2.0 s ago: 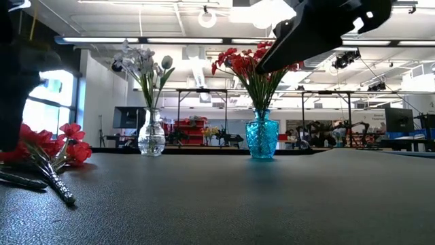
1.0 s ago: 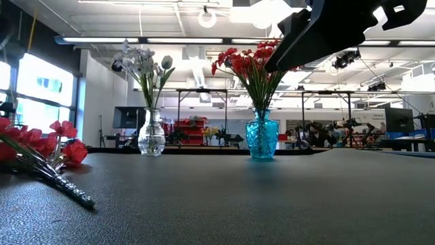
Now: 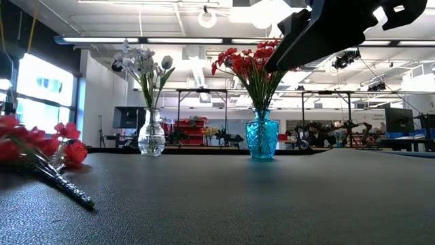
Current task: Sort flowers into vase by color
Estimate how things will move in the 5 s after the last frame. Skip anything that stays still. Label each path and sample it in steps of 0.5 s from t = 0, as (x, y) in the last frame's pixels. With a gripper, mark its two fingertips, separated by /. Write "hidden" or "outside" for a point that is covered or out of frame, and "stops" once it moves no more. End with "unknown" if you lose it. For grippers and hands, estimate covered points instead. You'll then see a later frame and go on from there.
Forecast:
red flower bunch: (42, 157) (104, 163) (118, 158) (123, 160) stops
white flower bunch: (8, 163) (17, 131) (139, 8) (185, 12) (203, 21) (183, 39) (172, 52) (168, 62) (164, 75) (160, 83) (160, 83)
left gripper: outside outside outside outside (196, 36)/(199, 39) (176, 57)/(179, 61) (168, 69)/(173, 71) (166, 75)/(171, 77) (158, 66)/(171, 68) (152, 43)/(167, 47) (145, 61)/(144, 67)
right gripper: (277, 69)/(266, 69) (280, 71)/(268, 72) (307, 107)/(287, 108) (290, 95)/(280, 95) (279, 90)/(275, 89) (276, 95)/(272, 93) stops

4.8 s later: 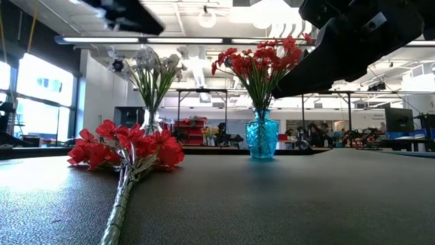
red flower bunch: (126, 161) (126, 161) (126, 161) (126, 161) (128, 162) (155, 154) (194, 153) (204, 155) (198, 155) (213, 155) (217, 154)
left gripper: (162, 28)/(162, 33) (120, 111)/(118, 116) (214, 102)/(213, 106) (151, 121)/(165, 123) (132, 169)/(157, 165) (188, 165)/(206, 162) (245, 135)/(253, 135) (229, 103)/(232, 105) (185, 65)/(184, 69) (177, 66)/(174, 71) (183, 70)/(180, 75)
right gripper: (276, 97)/(272, 95) (273, 92)/(269, 90) (275, 93)/(271, 90) (281, 95)/(277, 92) (281, 95)/(277, 92) (299, 82)/(294, 78) (313, 81)/(308, 77) (286, 113)/(282, 109) (239, 159)/(236, 154) (255, 149)/(252, 145) (258, 133)/(254, 129)

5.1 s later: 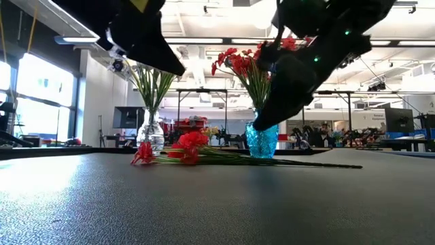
red flower bunch: (217, 154) (228, 138) (238, 121) (279, 65) (312, 21) (308, 26) (297, 29) (276, 36) (285, 37) (290, 37) (291, 33)
left gripper: (184, 70)/(181, 76) (180, 68)/(177, 73) (176, 67)/(173, 71) (232, 31)/(231, 37) (281, 2)/(282, 9) (305, 1)/(308, 4) (301, 16)/(306, 21) (280, 38)/(284, 43) (290, 38)/(295, 44) (279, 69)/(284, 72) (250, 121)/(254, 125)
right gripper: (258, 130)/(254, 127) (262, 131)/(258, 127) (266, 133)/(262, 128) outside outside outside (297, 8)/(294, 3) (299, 3)/(295, 0) (296, 2)/(293, 0) outside (291, 20)/(288, 16)

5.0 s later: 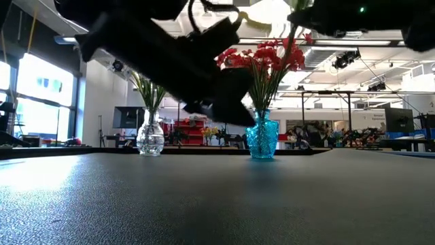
red flower bunch: (291, 33) (284, 36) (274, 46) (273, 50) (270, 55) (266, 59) (263, 56) (259, 52) (257, 52) (256, 65) (259, 67)
left gripper: (250, 121)/(254, 125) (235, 83)/(236, 88) (235, 50)/(232, 56) (235, 50)/(232, 56) (235, 50)/(232, 56) (234, 49)/(230, 55) (226, 41)/(222, 48) (218, 34)/(214, 40) (211, 28)/(208, 34) (211, 27)/(208, 33) (215, 27)/(212, 34)
right gripper: (291, 20)/(288, 16) (280, 33)/(277, 30) (266, 57)/(264, 53) (267, 74)/(265, 69) (271, 77)/(267, 72) (274, 71)/(269, 67) (267, 68)/(263, 64) (261, 66)/(258, 62) (256, 65)/(253, 61) (256, 72)/(253, 68) (280, 52)/(273, 48)

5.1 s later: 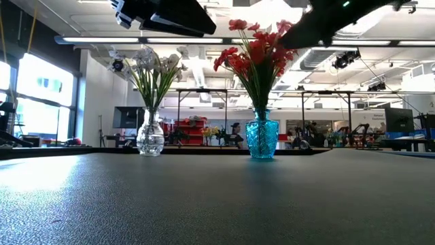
left gripper: (216, 27)/(213, 35) (222, 27)/(213, 37) (198, 28)/(194, 35) (157, 25)/(155, 30) (128, 33)/(126, 38) (116, 34)/(114, 38) (117, 42)/(115, 46) (118, 48)/(117, 53) (120, 49)/(118, 54) (116, 42)/(115, 47) (108, 23)/(108, 29)
right gripper: (285, 47)/(278, 42) (341, 52)/(337, 36) (373, 64)/(368, 42) (368, 68)/(366, 40) (363, 74)/(362, 29) (360, 76)/(353, 39) (343, 67)/(340, 55) (346, 62)/(342, 56) stops

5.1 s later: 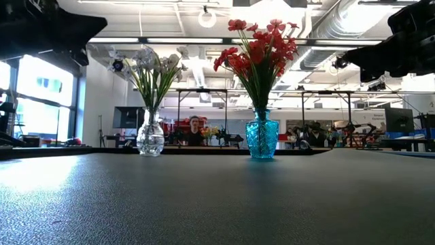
left gripper: (107, 20)/(106, 25) (107, 22)/(107, 28) (110, 43)/(108, 48) (111, 55)/(109, 60) stops

